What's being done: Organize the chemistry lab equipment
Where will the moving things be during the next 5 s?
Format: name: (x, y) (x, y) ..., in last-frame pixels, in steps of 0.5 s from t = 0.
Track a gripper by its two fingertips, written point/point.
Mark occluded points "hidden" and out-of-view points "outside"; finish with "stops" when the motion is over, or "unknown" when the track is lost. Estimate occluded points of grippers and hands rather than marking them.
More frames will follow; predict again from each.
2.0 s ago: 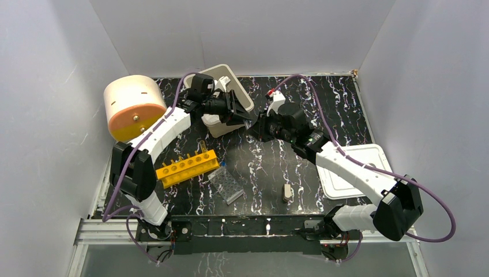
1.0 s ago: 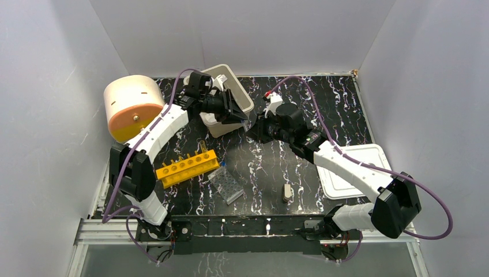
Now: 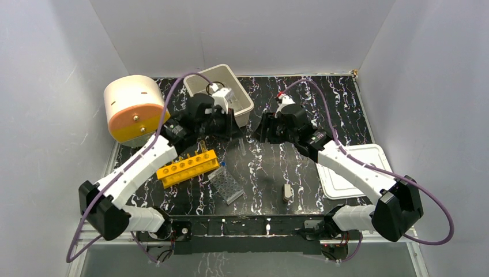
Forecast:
clear test tube with blue cap: (241, 146) hidden hidden hidden hidden hidden hidden hidden hidden (224, 171) (224, 171)
robot's left gripper: (241, 133)/(243, 134) (237, 151)/(239, 152) (227, 155)/(229, 155) (226, 157)/(228, 157) (225, 160)/(228, 161) (225, 162)/(227, 163) (223, 165)/(228, 166) (224, 158)/(233, 160) (215, 137)/(236, 138) (181, 106)/(200, 100) (174, 105)/(193, 99)
robot's right gripper: (253, 135)/(264, 135) (260, 144)/(271, 147) (259, 149)/(270, 152) (257, 147)/(268, 150) (257, 149)/(268, 152) (257, 150)/(268, 153) (257, 150)/(267, 153) (257, 150)/(267, 153) (247, 139)/(259, 140) (215, 148)/(230, 143) (214, 160)/(226, 153)

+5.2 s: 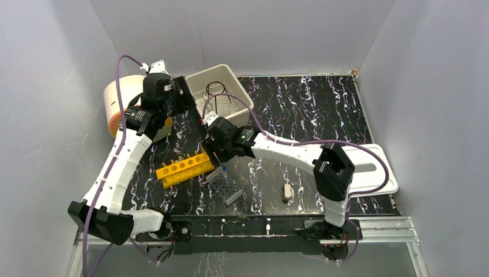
robot's left gripper: (174, 105)/(193, 99) (175, 107)/(193, 101) (175, 110)/(193, 104) (174, 110)/(193, 104) (174, 111)/(192, 104) (174, 111)/(192, 105) (173, 111)/(192, 105) (173, 111)/(192, 105) (173, 111)/(191, 105) (173, 111)/(191, 105) (168, 115)/(192, 106)
robot's right gripper: (213, 162)/(225, 154) (214, 164)/(226, 156) (218, 161)/(227, 156) (216, 162)/(222, 159) (220, 166)/(223, 163) (215, 163)/(221, 159) (217, 161)/(219, 160) (215, 162)/(217, 161) (217, 165)/(220, 162) (215, 163)/(220, 159) (221, 151)/(235, 144)

